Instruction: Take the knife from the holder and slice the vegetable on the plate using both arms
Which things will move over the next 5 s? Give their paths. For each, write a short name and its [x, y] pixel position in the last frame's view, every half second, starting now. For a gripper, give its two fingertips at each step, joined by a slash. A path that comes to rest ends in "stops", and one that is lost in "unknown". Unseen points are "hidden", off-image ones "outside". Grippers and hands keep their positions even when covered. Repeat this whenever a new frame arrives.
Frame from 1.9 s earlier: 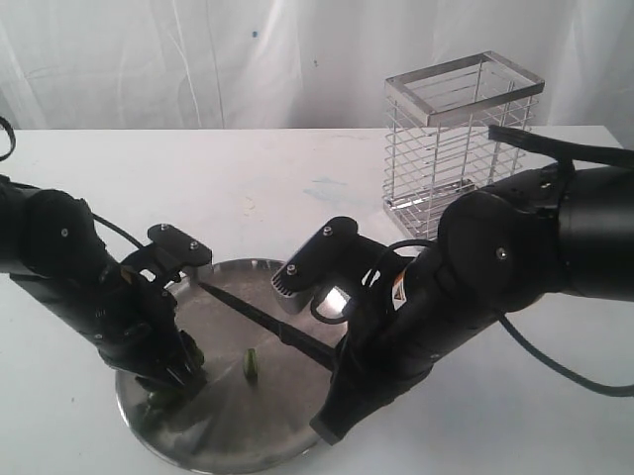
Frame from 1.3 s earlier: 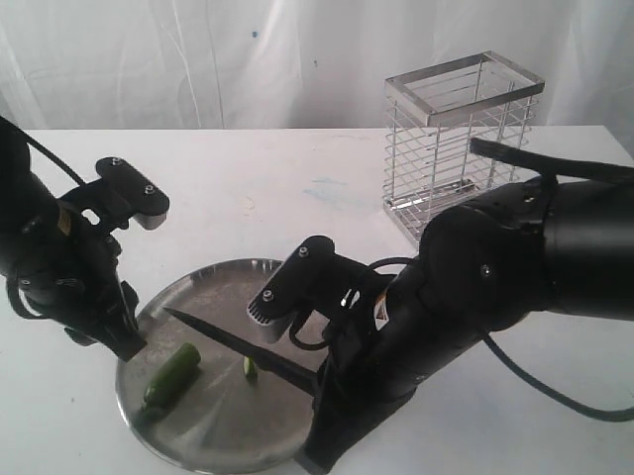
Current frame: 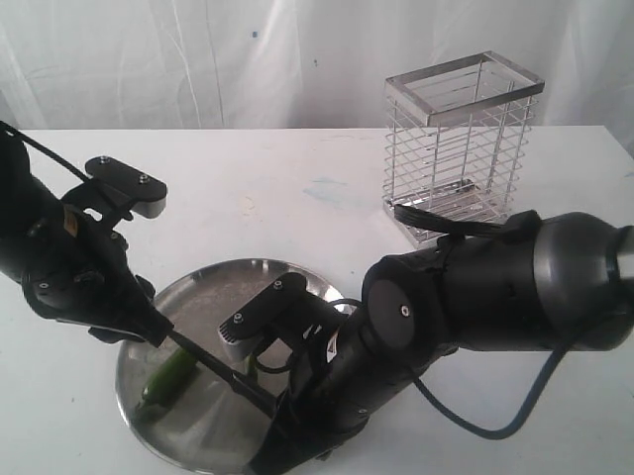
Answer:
black knife: [228, 374] [228, 374] [228, 374] [229, 379] [230, 382] [230, 383] [232, 381] [244, 370] [251, 362] [258, 354] [269, 336]
green cucumber: [169, 377] [169, 375] [169, 375] [169, 377] [168, 380] [168, 380] [172, 375] [185, 354] [190, 351] [195, 348] [210, 336]
cucumber end piece: [251, 365] [251, 365] [251, 365] [250, 368] [248, 371] [248, 371] [248, 371] hidden hidden hidden [323, 429]
thin cucumber slice: [189, 353] [189, 353] [189, 353] [188, 354] [188, 355] [188, 355] [188, 355] hidden hidden [213, 322] [224, 311]
round steel plate: [238, 366] [238, 366] [238, 366] [237, 367] [234, 370] [234, 370] [238, 366] [257, 352] [263, 358] [269, 363] [271, 364]
robot's left gripper: [113, 312]/[156, 331] [179, 287]/[183, 288] [191, 305]/[195, 305] [193, 327]/[197, 328] [195, 313]/[198, 314] [194, 313]/[197, 314] [220, 330]/[223, 331] [241, 371]/[245, 371] [241, 338]/[244, 339] [198, 325]/[201, 325] [199, 301]/[202, 301]
robot's right gripper: [282, 447]/[296, 431] [283, 451]/[297, 435] [283, 451]/[297, 435] [283, 451]/[297, 435] [285, 457]/[299, 441] [286, 458]/[300, 442] [286, 458]/[300, 442] [301, 471]/[315, 455] [300, 469]/[313, 453] [301, 429]/[314, 413] [328, 387]/[338, 371]

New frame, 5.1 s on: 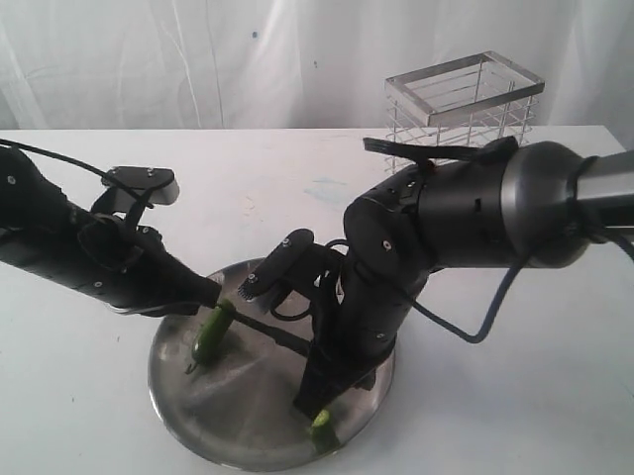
black knife: [271, 332] [269, 336] [269, 336] [269, 336] [270, 342] [271, 348] [271, 348] [271, 347] [271, 347] [271, 350] [270, 353]
green cucumber: [213, 333] [211, 337] [211, 337] [211, 337] [212, 342] stops
thin cucumber slice: [227, 309] [226, 312] [226, 312] [226, 312] [227, 317] stops
robot's left gripper: [200, 306]/[203, 307] [199, 292]/[203, 292] [200, 302]/[203, 302] [199, 297]/[202, 297] [205, 317]/[208, 317] [209, 282]/[212, 283] [217, 313]/[220, 313] [237, 309]/[240, 309] [252, 313]/[255, 313] [253, 313]/[255, 313] [214, 305]/[233, 305]
robot's right gripper: [328, 387]/[338, 371] [333, 394]/[342, 378] [333, 395]/[342, 378] [334, 394]/[343, 378] [336, 396]/[345, 380] [339, 398]/[347, 382] [338, 398]/[346, 381] [339, 396]/[348, 380] [340, 396]/[348, 379] [347, 402]/[355, 385] [333, 414]/[342, 398]

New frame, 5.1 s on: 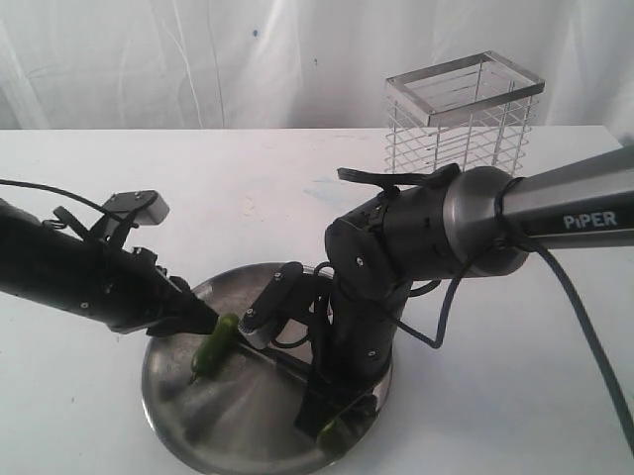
black knife: [269, 353] [269, 353] [269, 353] [270, 355] [275, 356] [290, 339] [281, 320] [274, 327] [270, 333] [268, 355] [269, 362]
green cucumber: [215, 346] [215, 346] [215, 346] [214, 348] [216, 352] [227, 356] stops
cucumber end piece: [333, 436] [333, 436] [333, 436] [334, 437] [338, 438] [345, 438] stops
thin cucumber slice: [231, 321] [231, 321] [231, 321] [233, 321] [240, 322] [258, 321] stops
round steel plate: [266, 369] [266, 369] [266, 369] [267, 369] [272, 370] [286, 371] stops
robot's left gripper: [201, 322]/[225, 323] [197, 301]/[222, 298] [208, 300]/[217, 299] [213, 310]/[216, 310] [220, 316]/[223, 316] [197, 241]/[211, 241] [147, 246]/[168, 246] [61, 277]/[76, 281] [53, 381]/[70, 389] stops
robot's right gripper: [332, 414]/[341, 398] [333, 415]/[342, 399] [333, 414]/[342, 398] [333, 414]/[343, 398] [335, 415]/[344, 399] [363, 394]/[371, 377] [341, 382]/[352, 367] [330, 413]/[343, 399] [313, 404]/[327, 391] [293, 418]/[314, 402] [276, 345]/[311, 322]

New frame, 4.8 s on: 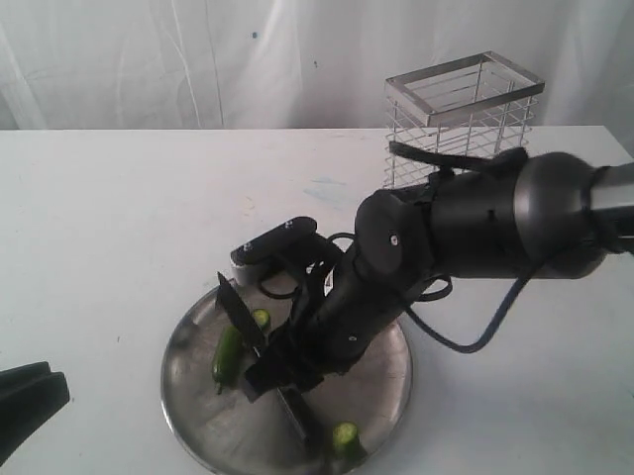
robot's left gripper: [51, 379]/[69, 388] [51, 379]/[69, 388] [51, 379]/[68, 388] [50, 378]/[68, 387] [50, 378]/[68, 387] [50, 378]/[68, 387] [50, 378]/[68, 387] [34, 365]/[51, 376] outside outside outside
robot's right gripper: [274, 384]/[306, 361] [366, 267]/[369, 265] outside outside [548, 412]/[548, 412] [562, 417]/[562, 417] stops

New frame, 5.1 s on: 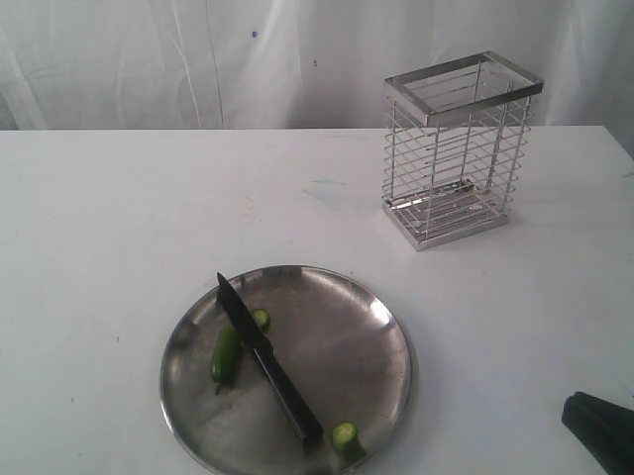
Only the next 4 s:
robot's right gripper: [566, 415]/[567, 415] [577, 405]/[578, 405] outside outside stops

